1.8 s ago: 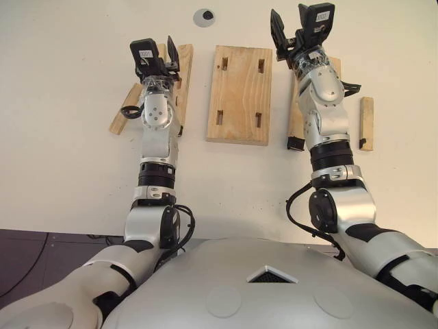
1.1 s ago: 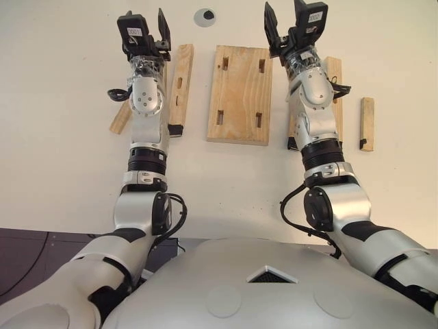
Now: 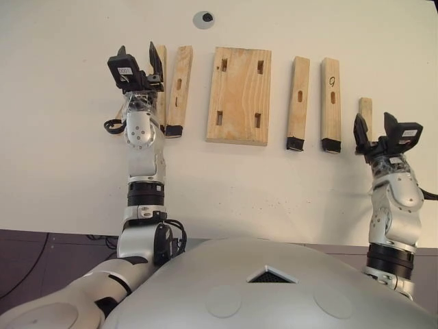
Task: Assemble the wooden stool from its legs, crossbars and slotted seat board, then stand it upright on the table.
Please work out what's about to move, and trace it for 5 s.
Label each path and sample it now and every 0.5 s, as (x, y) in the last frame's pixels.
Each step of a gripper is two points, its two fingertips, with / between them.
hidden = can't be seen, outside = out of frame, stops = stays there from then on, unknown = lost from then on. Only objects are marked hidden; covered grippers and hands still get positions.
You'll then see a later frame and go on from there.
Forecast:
wooden crossbar with black tape: (367, 124) (365, 125) (344, 2) (288, 9) (250, 19) (188, 41) (132, 59) (139, 62) (146, 65) (144, 65) hidden
wooden leg with black tip: (158, 90) (158, 90) (158, 90) (158, 90) (158, 90) (158, 90) (158, 91) (159, 91) (160, 92) (159, 92) (171, 77)
left gripper: (123, 45)/(151, 41) (123, 51)/(150, 45) (207, 0)/(248, 0) (217, 0)/(240, 0) (221, 0)/(233, 0) (166, 21)/(177, 20) (115, 44)/(126, 41) (125, 47)/(135, 45) (135, 50)/(145, 48) (131, 77)/(148, 77) (142, 85)/(162, 87)
right gripper: (358, 113)/(385, 112) (358, 134)/(374, 134) (313, 0)/(337, 0) (278, 24)/(297, 10) (252, 47)/(269, 23) (259, 59)/(278, 36) (271, 63)/(291, 42) (269, 66)/(289, 45) (268, 69)/(287, 47) (268, 73)/(286, 52) (269, 60)/(283, 44)

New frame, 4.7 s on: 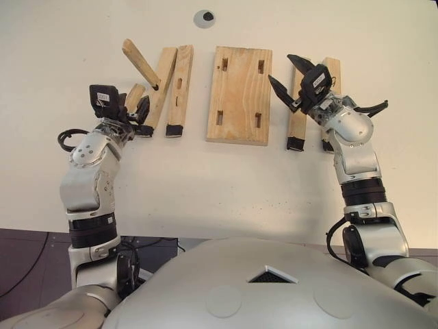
wooden crossbar with black tape: (141, 64) hidden hidden hidden hidden hidden (247, 15) (250, 47) (256, 72) (240, 94) (237, 100)
wooden leg with black tip: (157, 92) (180, 67) (203, 42) (226, 17) (243, 29) (254, 36) (274, 44) (298, 53) (309, 73) (293, 78) (291, 83)
left gripper: (125, 94)/(148, 95) (153, 79)/(171, 81) (181, 65)/(194, 67) (209, 50)/(218, 53) (221, 65)/(229, 68) (211, 77)/(222, 79) (187, 87)/(201, 86) (178, 84)/(189, 83) (173, 84)/(182, 82) (176, 87)/(184, 86) (173, 87)/(181, 86)
right gripper: (268, 75)/(287, 55) (270, 50)/(281, 37) (272, 25)/(275, 19) (274, 0)/(270, 1) (276, 0)/(260, 4) (264, 5)/(256, 11) (267, 28)/(264, 27) (274, 68)/(278, 51) (280, 97)/(287, 73) (268, 108)/(267, 86) (298, 97)/(314, 75)

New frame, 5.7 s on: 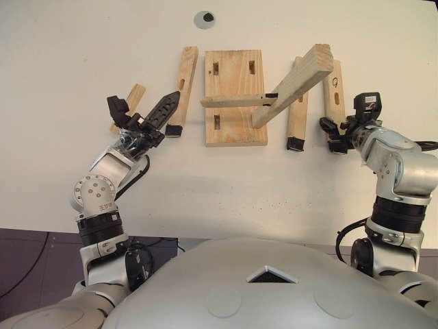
wooden leg marked 9: (335, 106) (351, 69) (337, 1) (305, 2) (293, 3) (233, 2) (176, 41) (163, 63) (161, 73) (161, 81) (173, 81)
left gripper: (172, 93)/(180, 91) (115, 23)/(144, 23) outside outside outside outside (178, 51)/(187, 64) (175, 61)/(184, 74) (173, 73)/(182, 89) (176, 82)/(183, 103) (190, 80)/(193, 105)
right gripper: (322, 119)/(348, 117) (339, 87)/(360, 86) outside (291, 0)/(291, 0) (270, 0)/(276, 0) (286, 0)/(295, 0) outside outside outside (316, 0)/(326, 0) (303, 0)/(311, 0)

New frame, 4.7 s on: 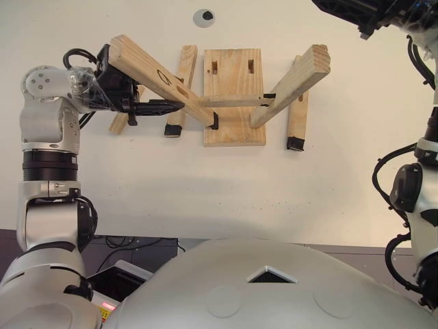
slotted wooden seat board: (234, 97) (235, 97) (237, 96) (238, 99) (233, 104) (224, 108) (224, 120) (224, 129) (222, 134) (217, 140) (214, 143)
wooden crossbar with black tape: (236, 101) (237, 97) (240, 97) (243, 100) (237, 107) (225, 114) (257, 108) (277, 106) (273, 109) (266, 112) (262, 114)
wooden leg with black tip: (290, 86) (292, 86) (293, 87) (295, 89) (289, 95) (278, 102) (289, 79) (297, 64) (289, 65) (276, 65) (268, 66)
wooden leg marked 1: (181, 91) (181, 91) (181, 91) (181, 91) (181, 91) (181, 91) (160, 97) (145, 102) stops
wooden leg with black tip: (298, 104) (298, 104) (298, 104) (298, 104) (298, 104) (298, 104) (298, 104) (298, 104) (299, 100) (299, 94) (300, 90)
wooden leg marked 9: (164, 82) (179, 80) (190, 81) (195, 85) (188, 94) (175, 103) (231, 123) (273, 139) (276, 142) stops
left gripper: (182, 80)/(185, 105) (195, 80)/(198, 106) (204, 82)/(206, 108) (206, 91)/(210, 115) (200, 104)/(205, 127) (169, 87)/(175, 117) (212, 74)/(222, 108) (200, 39)/(218, 67) (168, 28)/(188, 54) (176, 60)/(192, 84) (181, 80)/(193, 102)
right gripper: (311, 0)/(320, 0) (297, 0)/(305, 0) (296, 2)/(304, 0) (298, 6)/(302, 3) (334, 5)/(339, 3) (345, 85)/(347, 64) (289, 134)/(296, 103) (287, 144)/(293, 117) (289, 171)/(289, 144) (285, 178)/(285, 156) (261, 196)/(265, 177)

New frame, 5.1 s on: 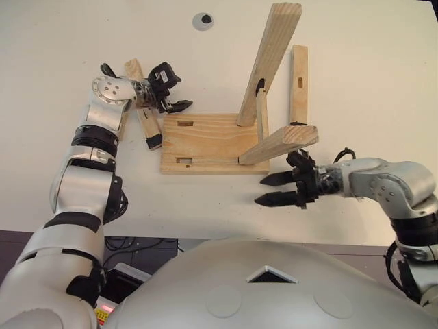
slotted wooden seat board: (214, 143) (228, 136) (242, 137) stops
wooden crossbar with black tape: (262, 114) (238, 62) stops
plain wooden crossbar: (122, 113) (120, 113) (120, 113) (120, 113) (121, 114) (121, 113) hidden hidden hidden hidden (328, 56)
wooden leg with black tip: (268, 66) (195, 47) (194, 56) stops
wooden leg marked 9: (277, 145) (282, 52) (279, 45) stops
left gripper: (181, 80)/(193, 102) (191, 96)/(201, 119) (183, 94)/(197, 114) (111, 117)/(134, 122) (108, 127)/(126, 130) (112, 128)/(123, 130) outside (239, 0)/(259, 0) (227, 0)/(261, 0) (188, 0)/(233, 0) outside
right gripper: (255, 201)/(259, 182) (244, 121)/(263, 110) (252, 97)/(273, 87) (268, 90)/(288, 82) (272, 89)/(292, 82) (272, 89)/(292, 82) outside outside outside outside (336, 32)/(347, 35)

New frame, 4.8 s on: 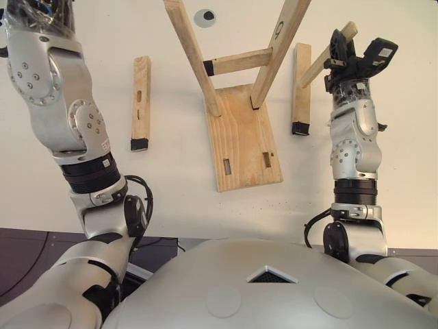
plain wooden crossbar: (328, 55) (329, 60) (326, 67) (330, 70) (336, 70) (338, 67) (339, 64) hidden hidden hidden hidden
wooden leg with black tip: (301, 90) (305, 92) (308, 95) (311, 97) (315, 98) (317, 97) (316, 95) hidden hidden hidden (246, 5)
right gripper: (336, 29)/(348, 33) (335, 36)/(346, 39) (328, 45)/(339, 47) (322, 66)/(335, 65) (321, 92)/(338, 87) (315, 117)/(339, 109) (316, 116)/(337, 110) outside outside outside (337, 0)/(352, 0)

